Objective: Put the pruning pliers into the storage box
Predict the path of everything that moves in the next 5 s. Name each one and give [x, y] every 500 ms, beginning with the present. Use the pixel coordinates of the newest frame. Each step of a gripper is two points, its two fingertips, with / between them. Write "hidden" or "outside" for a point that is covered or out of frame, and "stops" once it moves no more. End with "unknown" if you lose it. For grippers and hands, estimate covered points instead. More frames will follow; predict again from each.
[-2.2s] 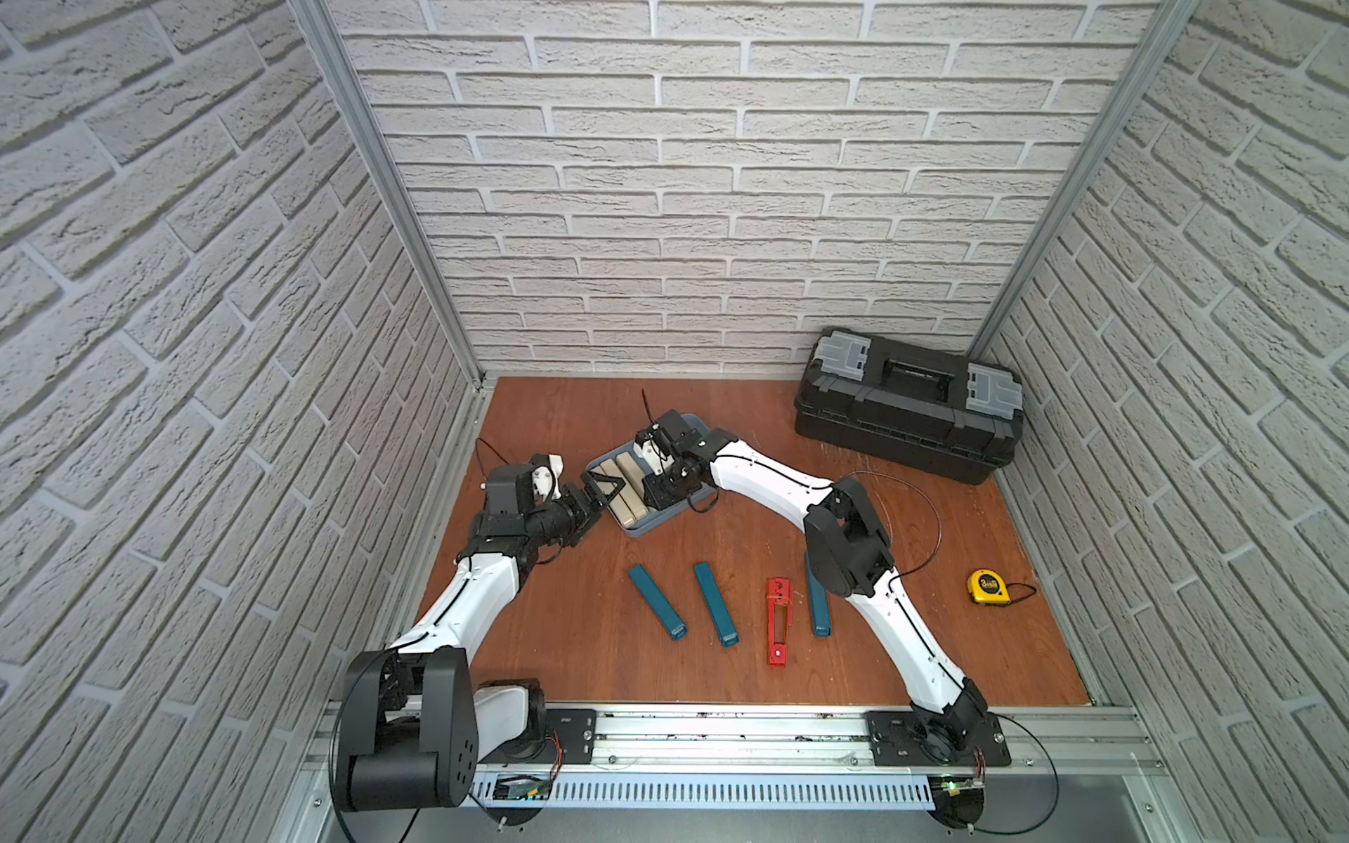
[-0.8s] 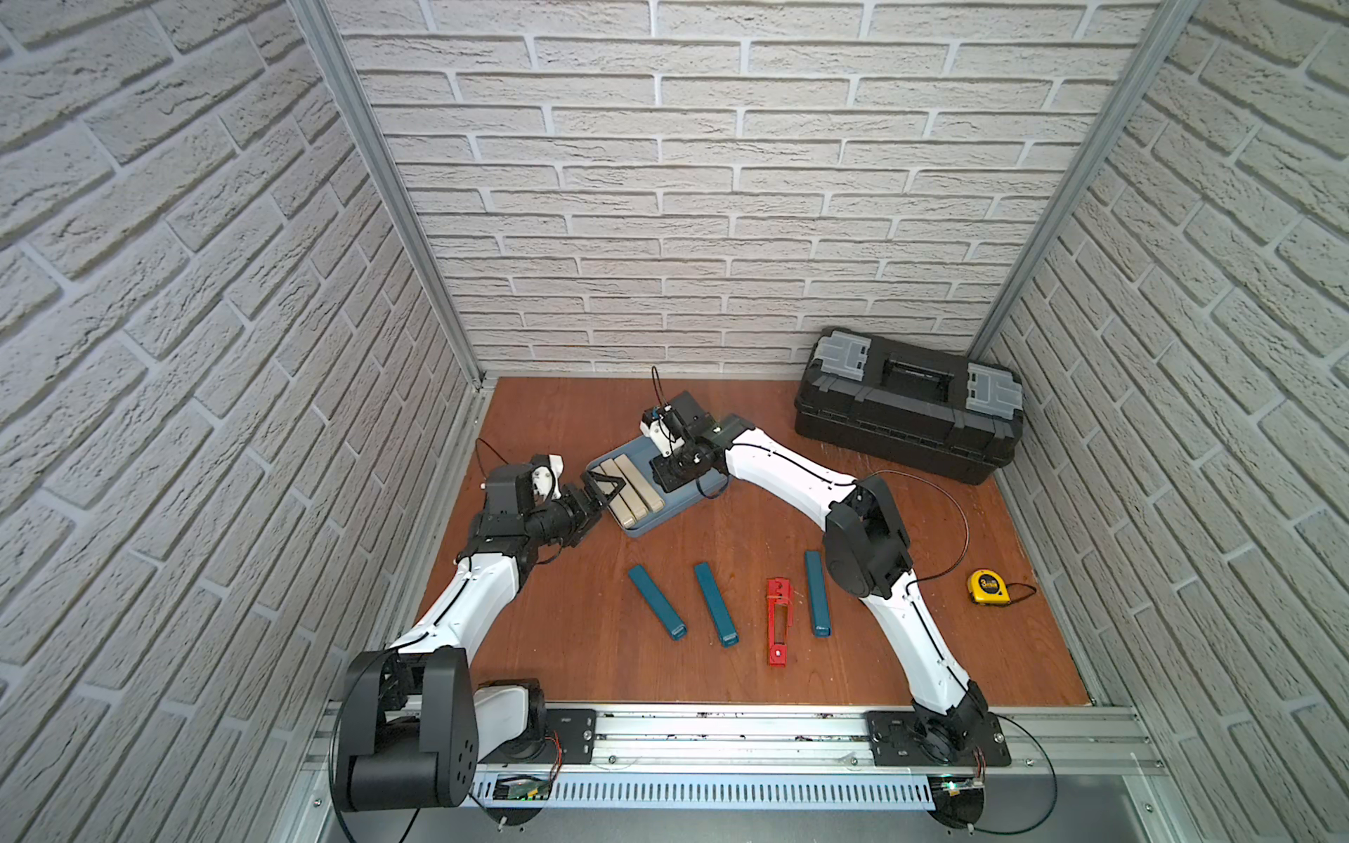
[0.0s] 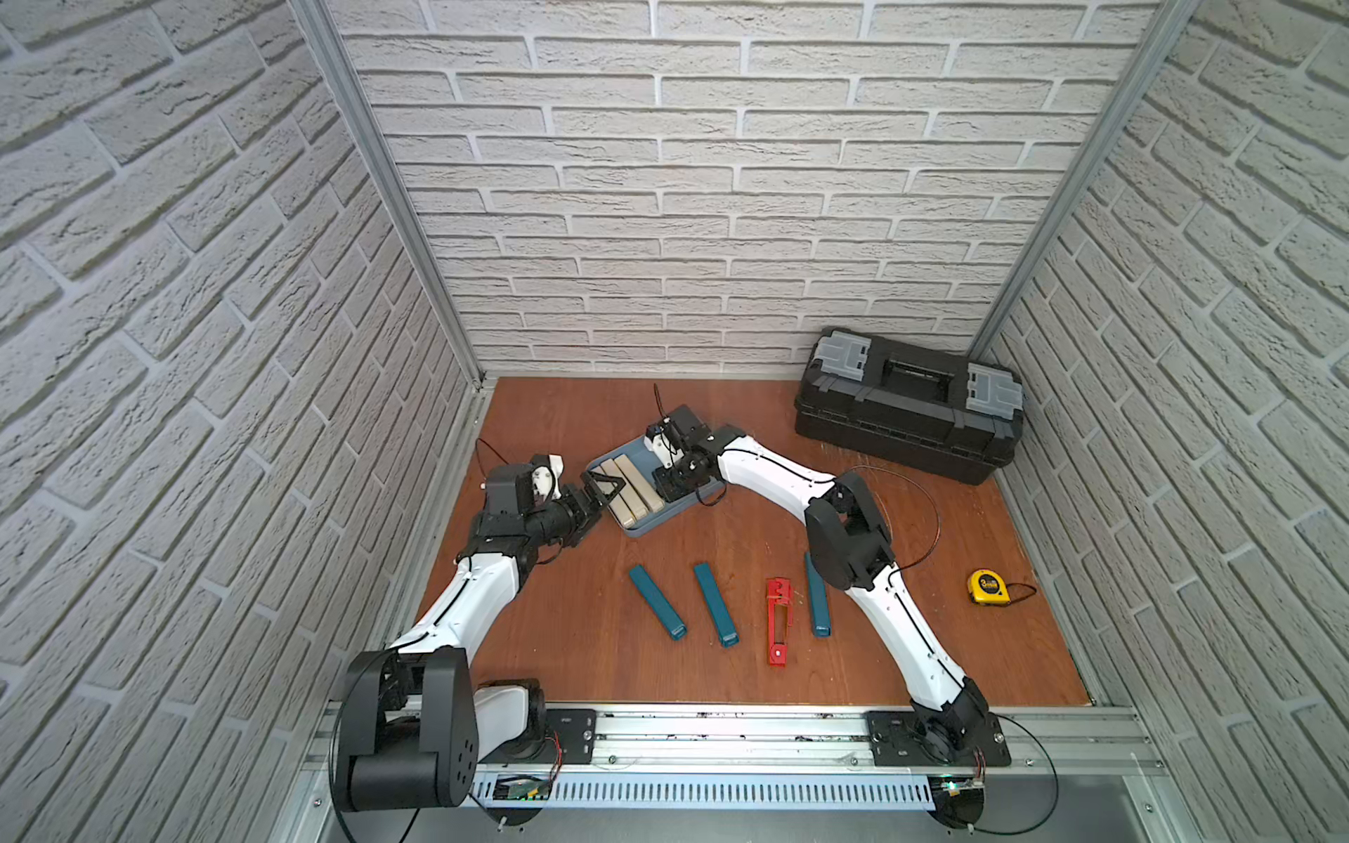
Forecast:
teal pruning pliers: [818, 594] [818, 594] [818, 594] [818, 594] [818, 594] [818, 594] [818, 594] [818, 594] [818, 594] [818, 594] [802, 564]
robot's left gripper: [602, 513]/[622, 482] [602, 512]/[622, 482] [602, 515]/[623, 485] [605, 518]/[625, 490] [634, 538]/[655, 513] [651, 547]/[674, 524] [665, 566]/[691, 547] [668, 572]/[695, 552] [669, 574]/[696, 554] [669, 574]/[697, 554] [665, 559]/[693, 540]
robot's right gripper: [660, 493]/[665, 490] [652, 489]/[658, 487] [659, 486]/[665, 483] [683, 480]/[695, 475] [758, 513]/[775, 506] [815, 576]/[835, 572] [820, 611]/[841, 608] [816, 617]/[838, 616] [811, 617]/[833, 615] [818, 618]/[825, 617] [806, 592]/[818, 589]

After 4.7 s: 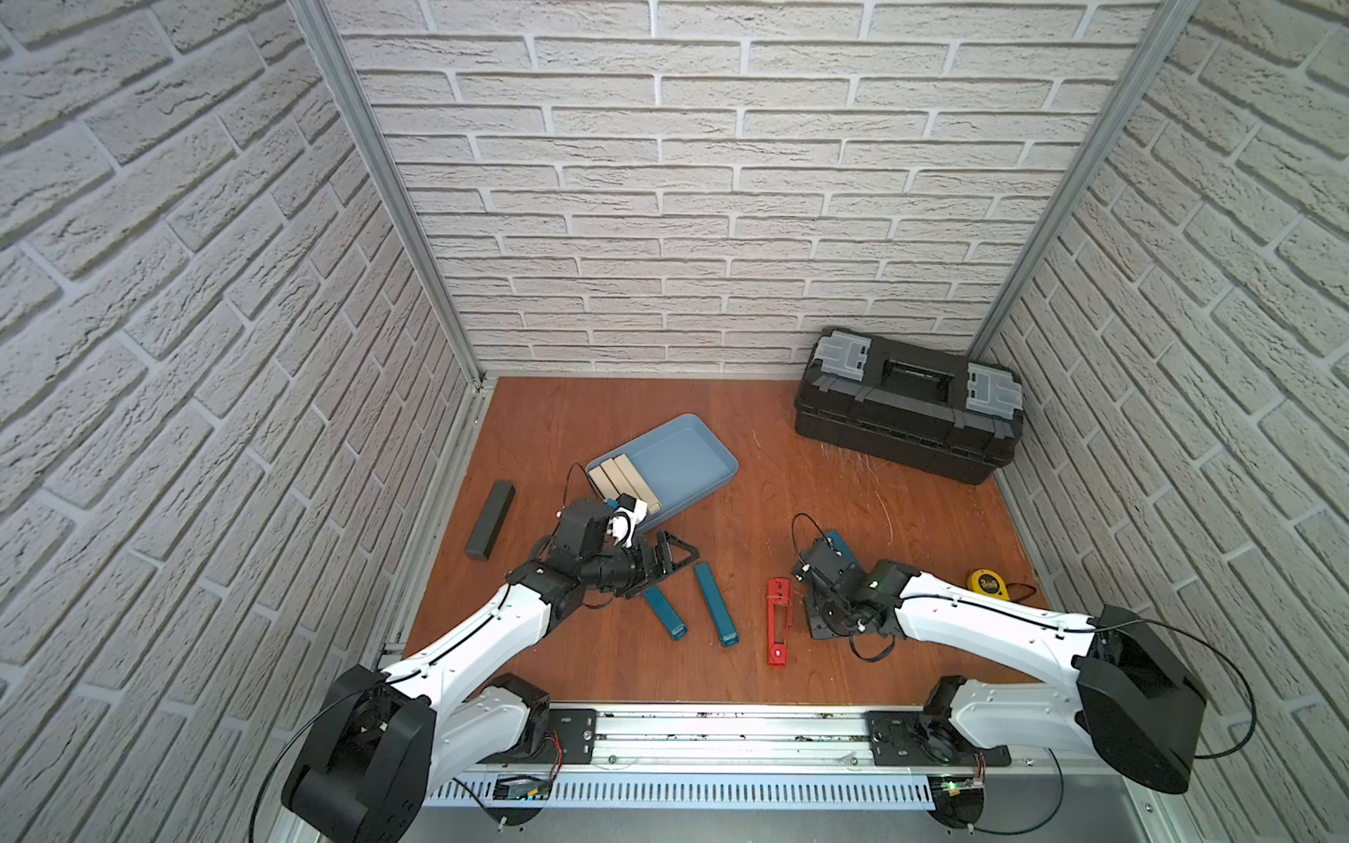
teal pruning pliers: [818, 594] [786, 545] [735, 504] [698, 474] [666, 468] [653, 472] stops
robot's left gripper: [669, 574]/[697, 554] [651, 542]/[678, 520] [618, 528]/[642, 499] [607, 520]/[629, 489] [597, 512]/[618, 481] stops
robot's right gripper: [818, 618]/[829, 617] [788, 567]/[800, 564] [741, 523]/[752, 519] [706, 496]/[716, 491] [677, 491]/[687, 486] [662, 488]/[670, 483] stops

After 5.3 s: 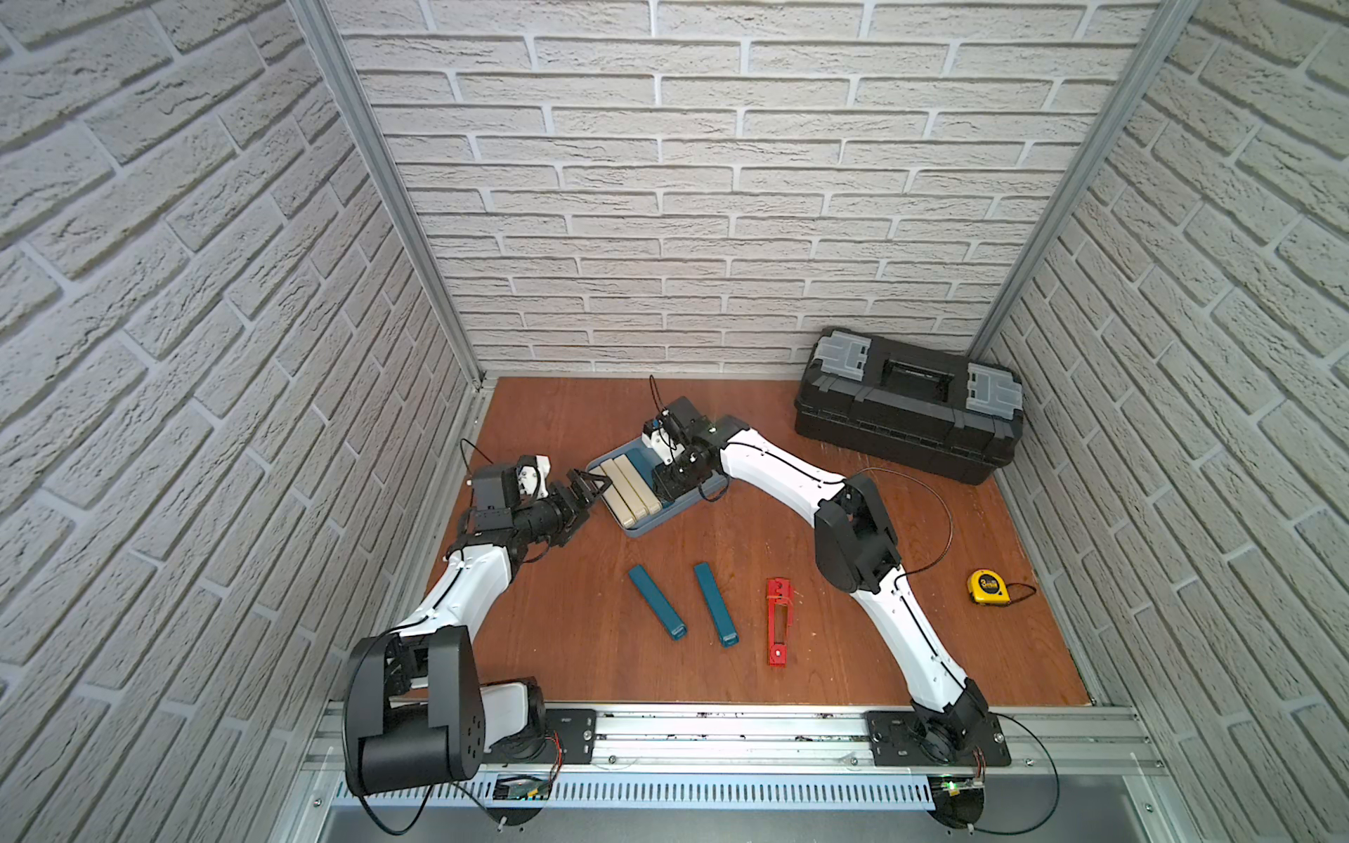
robot's left gripper: [590, 513]/[609, 481] [590, 513]/[609, 481] [590, 513]/[609, 482] [590, 513]/[609, 482] [590, 513]/[609, 482] [608, 560]/[630, 533] [621, 591]/[645, 565] [625, 607]/[653, 581] stops
robot's right gripper: [657, 493]/[671, 485] [663, 480]/[677, 472] [671, 483]/[678, 479] [665, 486]/[671, 482] [684, 488]/[692, 484] [693, 526]/[708, 516] [691, 596]/[709, 582] [673, 623]/[691, 607] [669, 632]/[687, 615] stops

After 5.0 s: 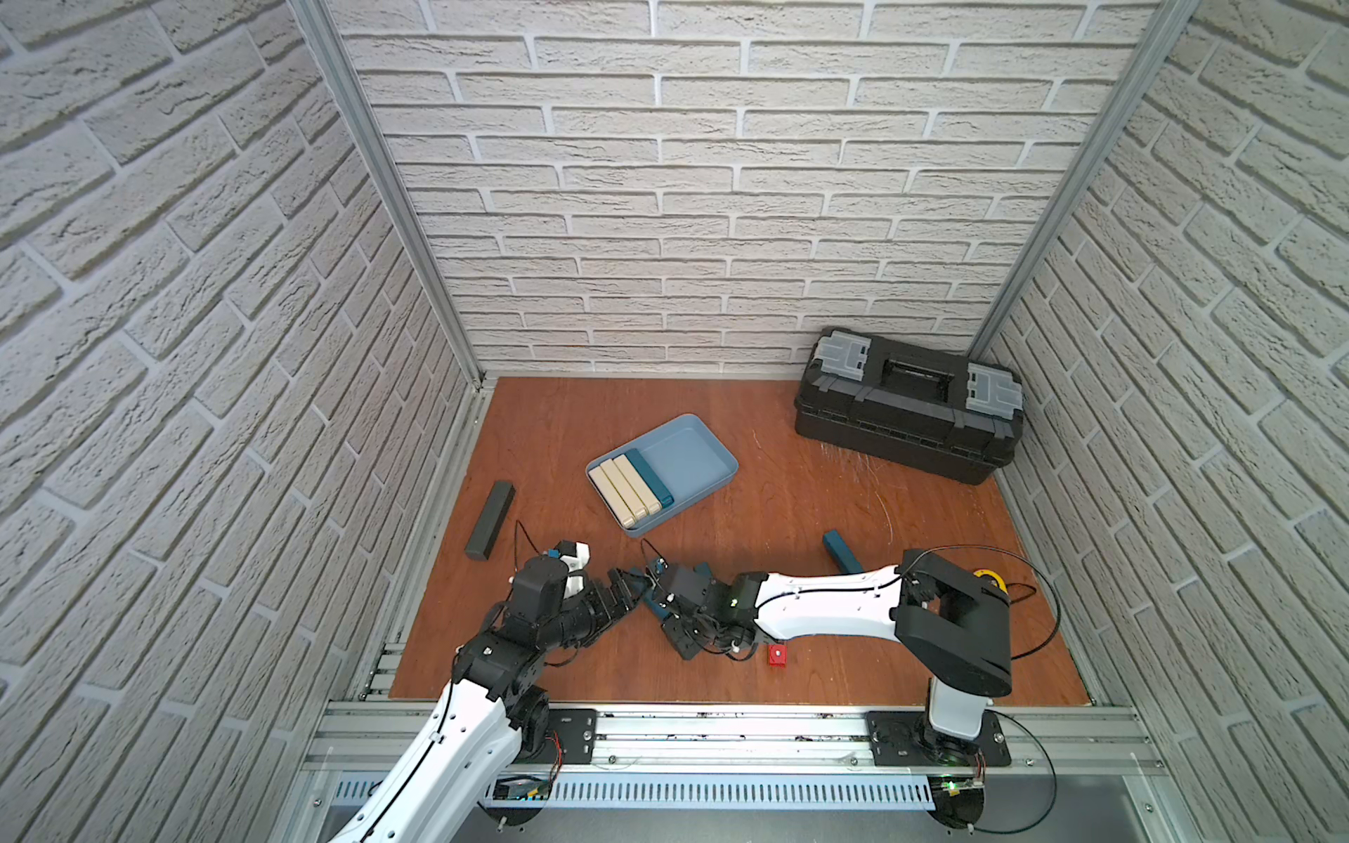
teal pruning pliers: [658, 601] [663, 599] [672, 580] [683, 540] [677, 510] [672, 481] [667, 464] stops
robot's left gripper: [622, 611]/[651, 583] [616, 601]/[648, 574] [623, 599]/[654, 572] [631, 565]/[662, 540] [629, 527]/[656, 500] [618, 506]/[644, 478] [600, 498]/[625, 469] stops
robot's right gripper: [670, 631]/[680, 622] [674, 629]/[683, 620] [687, 606]/[698, 597] [695, 568]/[706, 561] [691, 525]/[701, 519] [685, 501]/[695, 496] [680, 484]/[689, 480] stops

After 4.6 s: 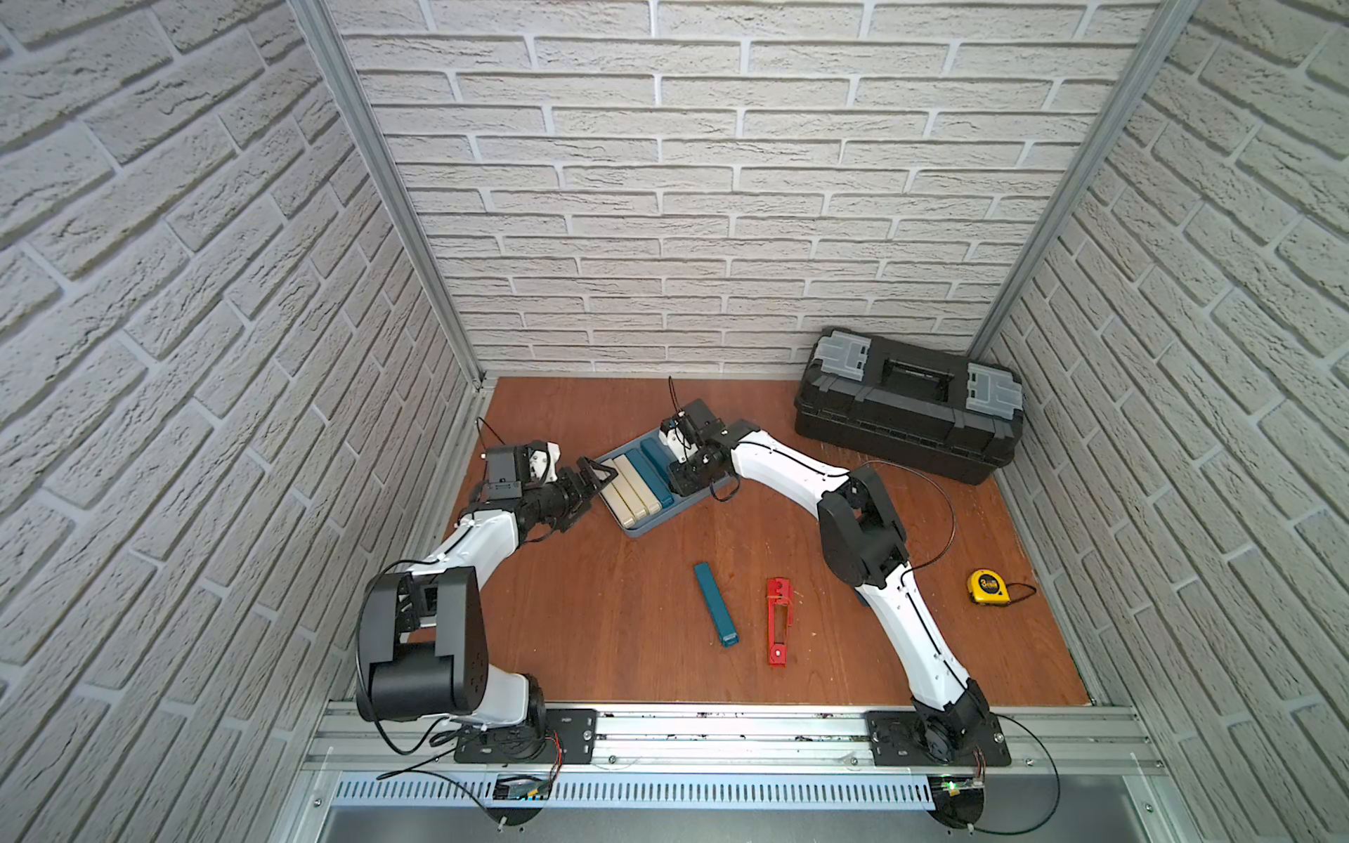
robot's left gripper: [592, 503]/[615, 473] [592, 501]/[614, 471] [592, 499]/[614, 470] [592, 500]/[614, 471] [592, 502]/[614, 472] [592, 502]/[614, 472] [592, 503]/[614, 473] [592, 505]/[614, 475] [597, 516]/[621, 487] [620, 546]/[647, 521] [633, 577]/[663, 554]
robot's right gripper: [675, 486]/[684, 482] [673, 487]/[686, 481] [673, 489]/[687, 482] [672, 474]/[686, 467] [684, 450]/[689, 448] [680, 467]/[685, 465] [669, 469]/[674, 467] [669, 470]/[675, 467] [691, 470]/[701, 466] [710, 524]/[723, 518] [720, 574]/[740, 563]

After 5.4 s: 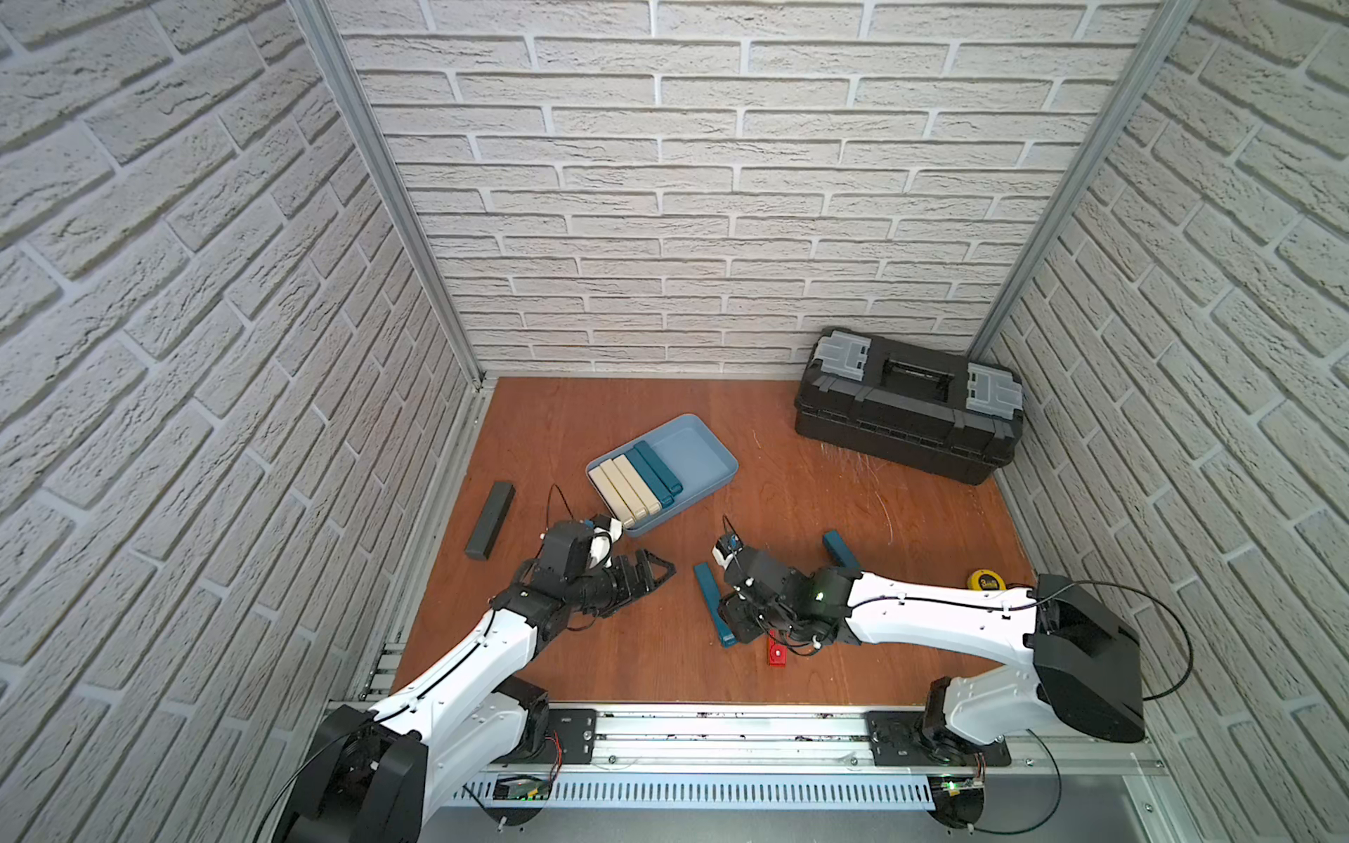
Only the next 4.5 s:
teal pruning pliers: [715, 603] [715, 603] [715, 603] [712, 605] [712, 605] [715, 584] [712, 537] [691, 502] [687, 480] [682, 458]
robot's left gripper: [643, 590]/[674, 570] [645, 604]/[677, 587] [640, 611]/[672, 594] [639, 613]/[672, 595] [638, 611]/[671, 593] [644, 596]/[676, 578] [644, 562]/[675, 541] [635, 528]/[664, 504] [620, 510]/[645, 483] [610, 506]/[634, 477]
robot's right gripper: [720, 612]/[741, 599] [720, 634]/[742, 621] [719, 637]/[742, 623] [719, 633]/[733, 625] [722, 632]/[733, 625] [725, 608]/[737, 601] [722, 562]/[733, 556] [702, 526]/[712, 520] [691, 490]/[701, 485] [692, 477]/[702, 473]

